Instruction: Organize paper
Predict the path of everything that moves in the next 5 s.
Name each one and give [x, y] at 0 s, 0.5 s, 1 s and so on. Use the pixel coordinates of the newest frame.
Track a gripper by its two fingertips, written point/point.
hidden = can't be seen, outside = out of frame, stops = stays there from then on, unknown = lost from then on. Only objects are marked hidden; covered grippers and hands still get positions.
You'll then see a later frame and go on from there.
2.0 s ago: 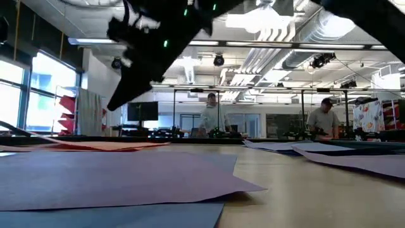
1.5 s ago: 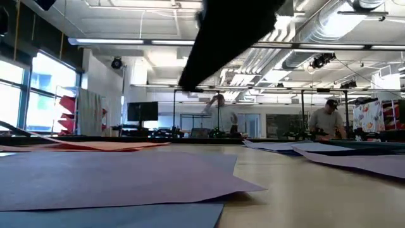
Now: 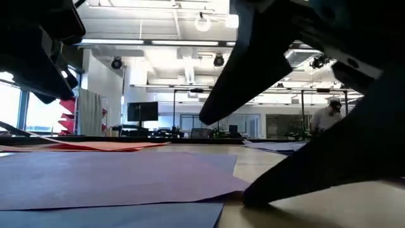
purple paper sheet: [108, 176] [89, 168] [74, 162] [71, 160] [71, 160] [77, 149] [76, 124] [96, 147] [101, 158] [95, 132] [225, 57]
blue paper sheet: [108, 193] [100, 187] [101, 186] [101, 188] [94, 179] [85, 174] [85, 175] [106, 187] [116, 189] [111, 189] [111, 184]
left gripper: [71, 98]/[74, 95] [68, 146]/[73, 142] [71, 159]/[77, 154] [69, 155]/[75, 151] [84, 147]/[90, 143] [80, 143]/[89, 139] [76, 129]/[86, 126] [75, 149]/[85, 145] [81, 165]/[91, 159] [82, 124]/[92, 119] outside
right gripper: [248, 199]/[204, 120] [211, 165]/[200, 104] [180, 151]/[178, 106] [165, 161]/[165, 120] [165, 169]/[165, 139] [154, 170]/[152, 154] [152, 174]/[147, 167] [156, 158]/[151, 151] [148, 153]/[143, 146] [149, 139]/[147, 132] outside

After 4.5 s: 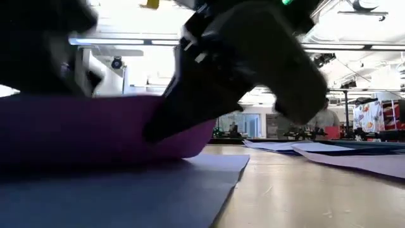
purple paper sheet: [95, 132] [225, 57] [386, 166] [399, 165] [373, 165] [364, 167] [357, 169] [352, 167] [357, 156] [353, 173] [347, 170]
purple paper sheet: [373, 163] [373, 163] [373, 163] [373, 163] [354, 163] [351, 168] [341, 174] [332, 179] [332, 179] [331, 178] [327, 177]
left gripper: [82, 124]/[92, 119] outside outside outside [159, 9]/[162, 5] [163, 18]/[165, 13] [165, 27]/[168, 22] [169, 37]/[172, 32] [178, 51]/[181, 46] stops

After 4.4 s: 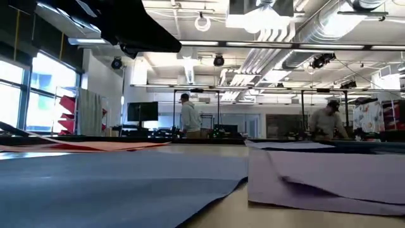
purple paper sheet: [354, 174] [348, 171] [342, 168] [335, 165] [306, 66] [298, 41] [275, 49] [284, 84] [293, 118] [315, 121] [327, 135]
purple paper sheet: [332, 179] [328, 178] [324, 176] [320, 175] stops
left gripper: [178, 51]/[181, 46] [179, 49]/[182, 44] [180, 47]/[183, 42] [180, 45]/[184, 40] [178, 4]/[181, 1] outside outside outside outside outside outside

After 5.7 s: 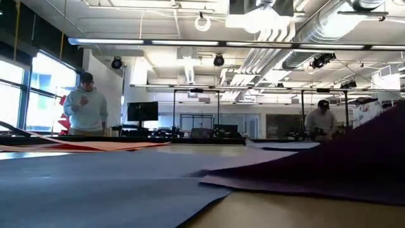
purple paper sheet: [358, 157] [323, 101] [345, 167] [278, 67] [288, 53] [272, 64] [216, 109] [215, 124] [255, 148] [278, 162] [278, 162]

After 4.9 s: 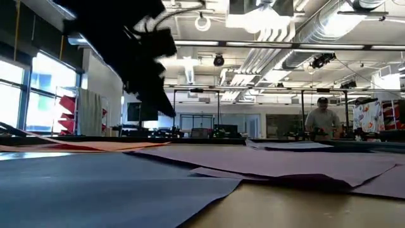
purple paper sheet: [278, 162] [278, 163] [278, 163] [285, 168] [285, 165] [285, 165] [291, 164] [298, 163] [308, 156] [317, 137] [318, 104]
blue paper sheet: [111, 184] [111, 184] [111, 184] [119, 186] [123, 187] [123, 187] [121, 187] [120, 186] [121, 187] [119, 185] [108, 181]
purple paper sheet: [320, 171] [316, 174] [313, 176] [367, 193] [386, 182] [386, 182] [374, 187] [362, 191] [358, 193] [355, 191] [347, 186]
left gripper: [172, 117]/[175, 114] [176, 134]/[179, 132] [180, 152]/[184, 150] [182, 154]/[185, 151] [193, 126]/[197, 123] [178, 130]/[183, 125] [188, 141]/[193, 137] [198, 153]/[203, 149] [202, 158]/[208, 154] [200, 136]/[204, 132] [192, 82]/[197, 78]
right gripper: outside outside outside outside outside outside outside [386, 149]/[380, 138] [394, 135]/[358, 116] [402, 120]/[336, 94] outside

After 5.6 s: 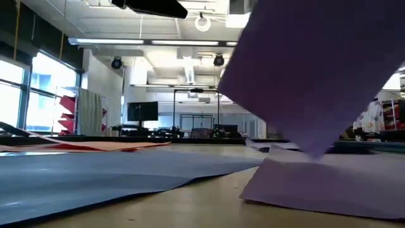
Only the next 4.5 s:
purple paper sheet: [320, 63] [274, 89] [268, 114] [321, 137] [364, 151] [375, 134] [385, 144] [394, 145] [388, 137] [383, 130]
purple paper sheet: [339, 180] hidden hidden hidden [345, 172] [346, 170] [364, 172] [382, 184] [382, 188] [380, 189]
left gripper: [184, 18]/[187, 13] [180, 27]/[183, 23] [178, 40]/[181, 35] [180, 57]/[184, 52] [188, 92]/[193, 87] [235, 137]/[242, 130] [295, 176]/[302, 169] [341, 189]/[351, 181] [345, 192]/[354, 182] [340, 192]/[349, 182]
right gripper: outside outside [202, 46]/[190, 35] outside outside outside outside outside outside [392, 100]/[390, 89]

